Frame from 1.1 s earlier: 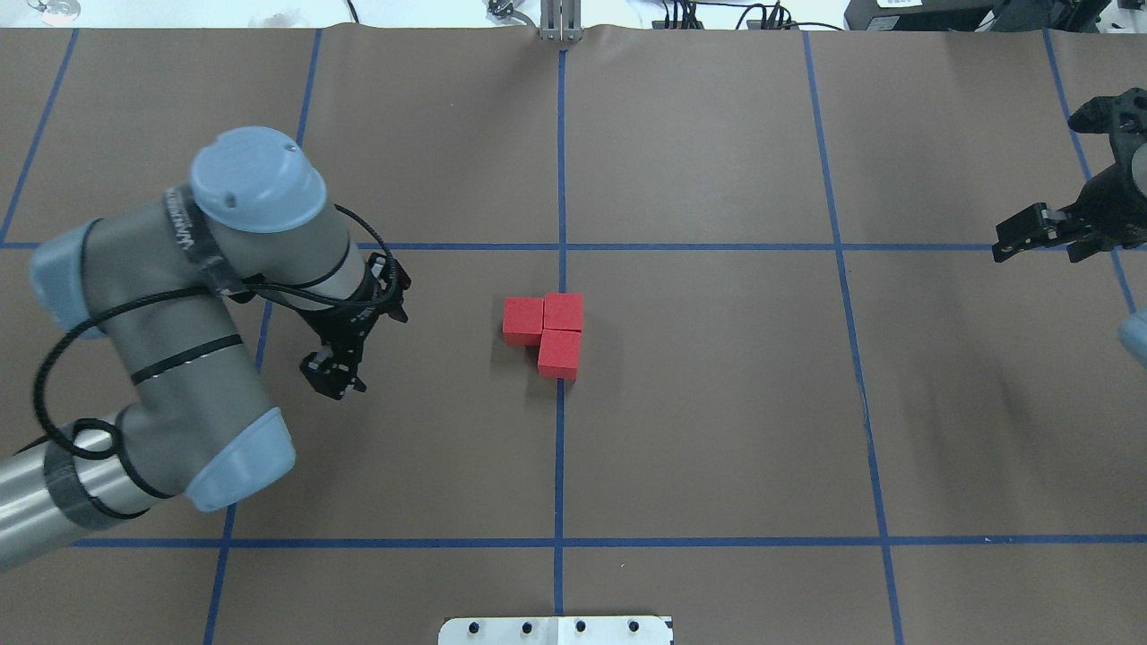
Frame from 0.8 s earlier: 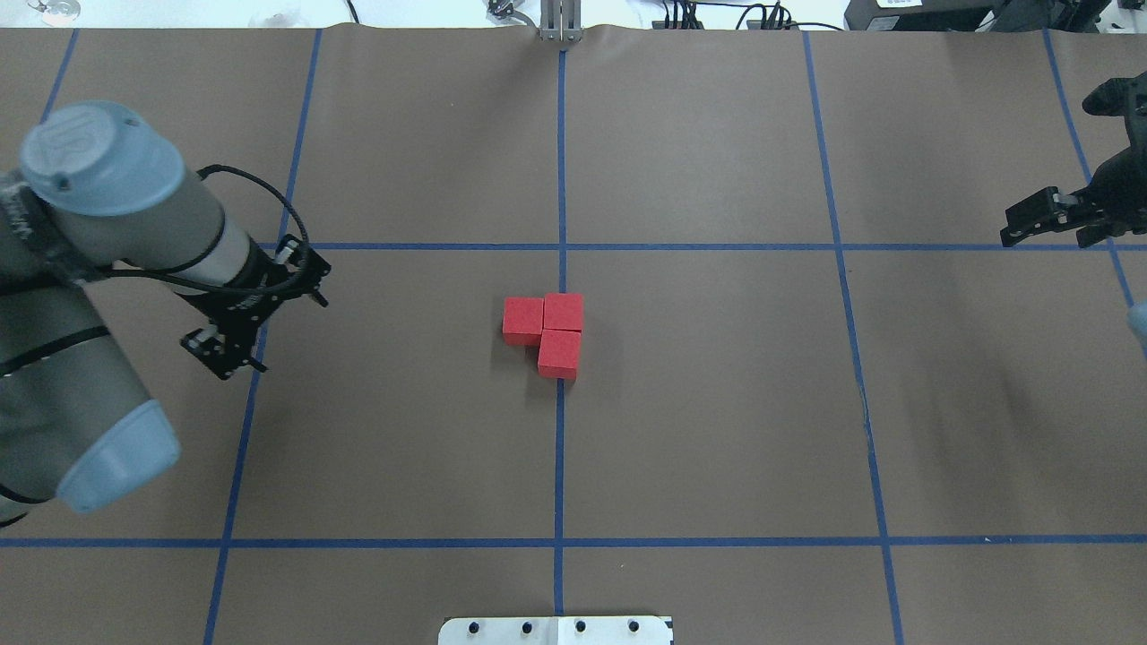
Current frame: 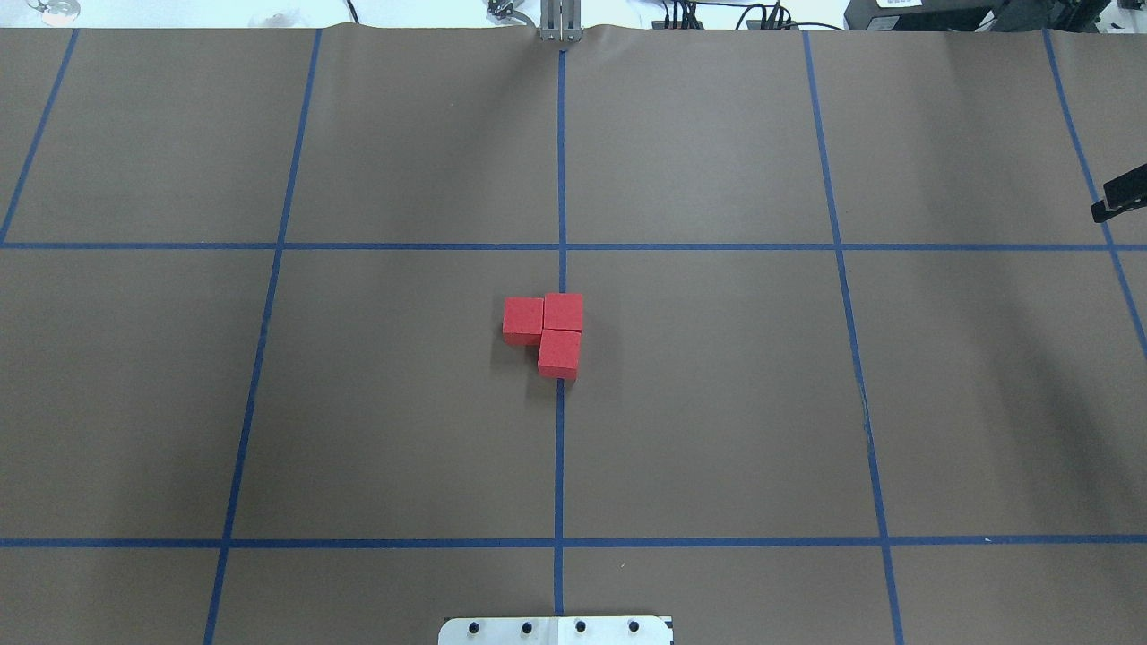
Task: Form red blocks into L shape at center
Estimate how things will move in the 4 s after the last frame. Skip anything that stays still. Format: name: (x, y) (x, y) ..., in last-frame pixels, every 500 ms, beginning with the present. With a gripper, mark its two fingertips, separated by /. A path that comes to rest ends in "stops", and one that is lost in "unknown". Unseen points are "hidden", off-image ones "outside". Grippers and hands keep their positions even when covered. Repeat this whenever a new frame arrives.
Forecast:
robot's right gripper: (1098, 216)/outside outside outside outside outside outside stops

